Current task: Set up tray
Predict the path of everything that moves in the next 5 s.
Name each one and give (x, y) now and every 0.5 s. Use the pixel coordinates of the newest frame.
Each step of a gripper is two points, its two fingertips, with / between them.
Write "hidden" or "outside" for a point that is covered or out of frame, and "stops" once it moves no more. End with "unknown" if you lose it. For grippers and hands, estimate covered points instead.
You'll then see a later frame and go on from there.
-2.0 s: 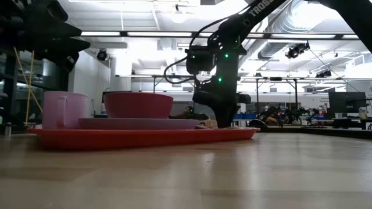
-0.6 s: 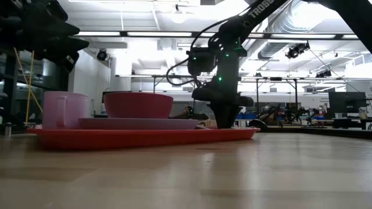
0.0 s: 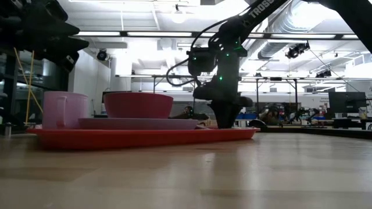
robot's right gripper: (221, 134)/(224, 134) (220, 133)/(224, 134) (222, 134)/(230, 134) (222, 127)/(230, 128) (204, 109)/(213, 113) (186, 108)/(193, 112) (173, 99)/(179, 105) (171, 97)/(176, 103) (166, 81)/(170, 86) (164, 99)/(168, 102) (169, 112)/(173, 114)

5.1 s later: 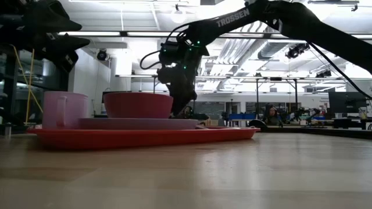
robot's right gripper: (169, 112)/(173, 115) (169, 122)/(172, 124) (171, 119)/(174, 122) (171, 113)/(174, 115) (173, 116)/(177, 118) (172, 122)/(176, 124) (171, 123)/(174, 126) (168, 122)/(172, 125) (166, 110)/(170, 112) (176, 76)/(180, 79) (196, 93)/(200, 95)

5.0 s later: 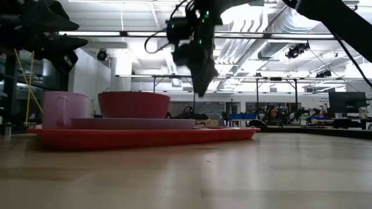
robot's left gripper: (86, 43)/(76, 27) (86, 43)/(76, 27) (86, 43)/(76, 27) (86, 43)/(76, 27) (86, 43)/(76, 27) (85, 46)/(75, 30) (85, 48)/(75, 32) (85, 48)/(75, 33) (84, 50)/(75, 34) (84, 44)/(74, 27) outside
robot's right gripper: (196, 93)/(200, 95) (202, 128)/(205, 128) (197, 127)/(200, 127) (198, 127)/(202, 128) (205, 135)/(209, 135) (199, 133)/(204, 134) (191, 126)/(196, 128) (194, 124)/(199, 125) (194, 85)/(198, 87) (204, 51)/(207, 52) (220, 35)/(220, 36)

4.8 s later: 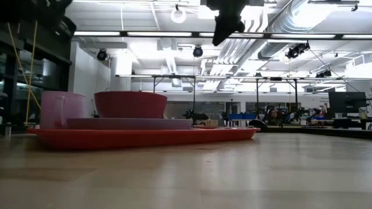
robot's left gripper: (70, 3)/outside outside outside (68, 4)/outside (79, 26)/(63, 12) (77, 18)/(60, 4) (76, 14)/outside (80, 22)/(63, 8) (80, 31)/(64, 18) stops
robot's right gripper: (212, 43)/(213, 44) (238, 23)/(238, 23) (262, 28)/(262, 28) (276, 41)/(276, 41) (278, 53)/(278, 53) (275, 56)/(275, 56) (284, 57)/(284, 57) (281, 63)/(281, 63) stops

